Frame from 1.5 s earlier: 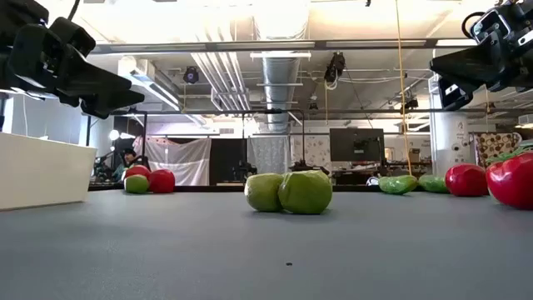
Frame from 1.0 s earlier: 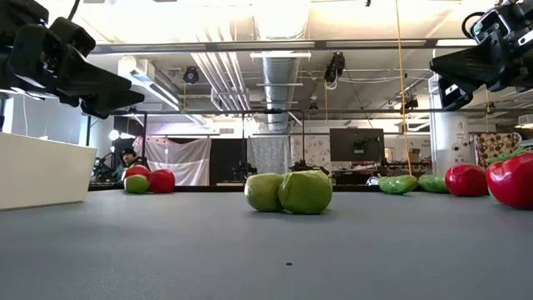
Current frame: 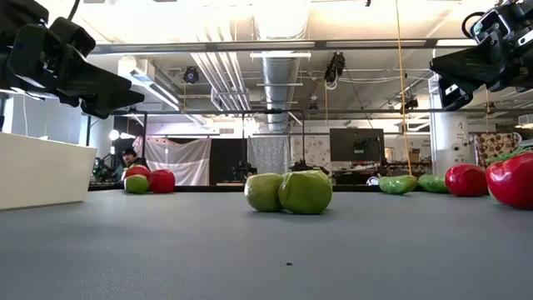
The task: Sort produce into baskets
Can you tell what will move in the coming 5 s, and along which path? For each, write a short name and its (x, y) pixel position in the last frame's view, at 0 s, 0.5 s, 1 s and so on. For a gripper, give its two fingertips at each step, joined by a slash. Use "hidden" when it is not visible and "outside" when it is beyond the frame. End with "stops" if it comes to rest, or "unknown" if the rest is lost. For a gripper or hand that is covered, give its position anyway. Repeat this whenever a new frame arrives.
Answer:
robot's left gripper: (143, 98)/(131, 87) (143, 98)/(131, 87) (143, 98)/(131, 87) (143, 98)/(131, 87) (143, 98)/(131, 87) (147, 68)/(136, 45) (144, 18)/outside (174, 50)/(162, 25) (212, 101)/(214, 90) (262, 159)/(258, 151) (266, 185)/(260, 187)

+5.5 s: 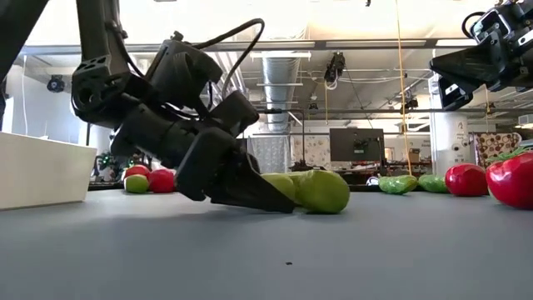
green lime: (274, 192) (276, 191) (227, 126) (159, 125) (91, 124) (41, 133) (28, 147) hidden hidden hidden hidden
robot's left gripper: (292, 208)/(292, 212) (277, 199)/(279, 202) (229, 137)/(225, 132) (96, 121)/(90, 114) (31, 128)/(24, 124) (36, 145)/(26, 144) (28, 165)/(12, 169) (27, 184)/(9, 187) (48, 175)/(31, 178) (62, 170)/(45, 177) (89, 140)/(75, 142)

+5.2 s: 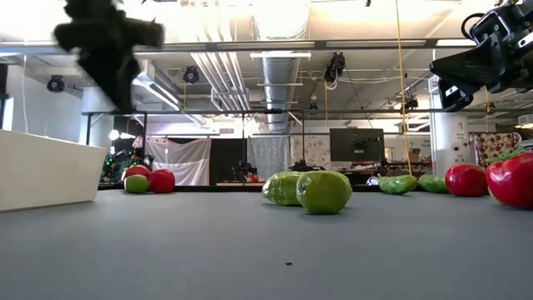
green lime: (324, 193) (324, 193) (324, 193) (324, 193) (326, 193) (329, 193) (298, 186) (237, 162) (104, 93) (60, 102) (64, 123)
wrapped green cucumber: (293, 188) (293, 188) (293, 188) (293, 188) (300, 188) (309, 188) (314, 189) stops
robot's left gripper: (135, 115)/(128, 113) (214, 78)/(210, 70) (282, 76)/(275, 58) (310, 153)/(310, 140) (315, 184)/(317, 174) (344, 212)/(355, 207) (343, 214)/(349, 212) (251, 163)/(251, 165) (112, 101)/(108, 98) (68, 117)/(68, 117) (79, 134)/(78, 139)

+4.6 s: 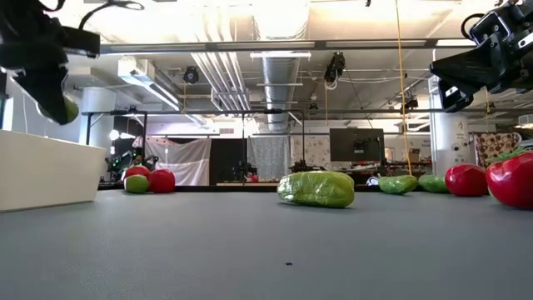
green lime: (58, 107) (66, 127) hidden hidden hidden hidden hidden hidden hidden hidden hidden
robot's left gripper: (66, 123)/(66, 125) (72, 141)/(72, 146) (77, 154)/(77, 161) (80, 153)/(79, 163) (116, 110)/(126, 121) (146, 106)/(173, 102) (144, 109)/(172, 108) (122, 95)/(145, 102) (126, 100)/(140, 110) (139, 127)/(156, 130) (132, 167)/(151, 171)

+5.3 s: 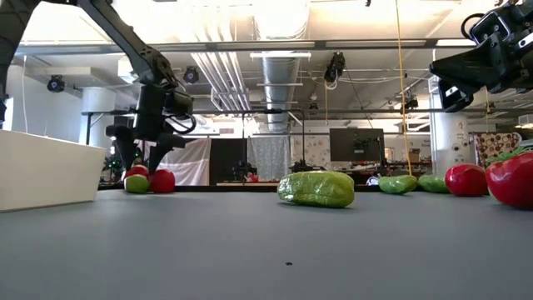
green lime: (137, 184) (137, 184) (136, 184) (136, 184) (115, 173) (82, 154) (48, 136) hidden hidden hidden hidden
robot's left gripper: (130, 171)/(151, 175) (123, 181)/(144, 185) (124, 180)/(145, 185) (128, 180)/(143, 184) (134, 174)/(141, 176) (125, 121)/(131, 121) (65, 105)/(72, 103) (22, 156)/(27, 158) (56, 137)/(66, 142) (187, 95)/(196, 87) (245, 109)/(253, 108)

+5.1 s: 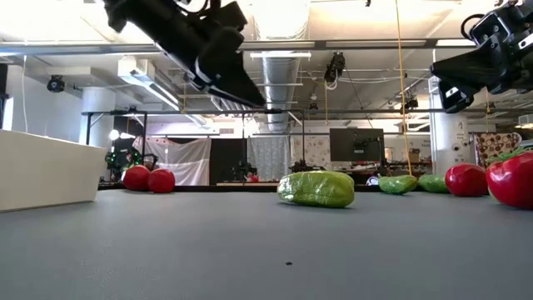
green lime: hidden hidden hidden hidden hidden hidden hidden (457, 187) (361, 186) (359, 186) (289, 187)
red tomato with green stem: (515, 178) (515, 178) (515, 178) (515, 178) (515, 178) (515, 178) hidden hidden hidden (531, 177) (529, 178)
robot's left gripper: (256, 104)/(265, 103) (241, 91)/(247, 85) (203, 79)/(200, 69) (185, 96)/(172, 84) (180, 93)/(164, 78) (183, 98)/(167, 84) (185, 98)/(169, 85) (185, 97)/(169, 83) (186, 96)/(169, 84) stops
robot's right gripper: (434, 73)/(434, 73) (434, 72)/(434, 72) outside (358, 69)/(358, 69) (448, 113)/(452, 112) (493, 162)/(514, 153) (494, 198)/(524, 190) (452, 196)/(470, 192) (353, 157)/(367, 155) (380, 173)/(396, 171) (304, 183)/(320, 187)

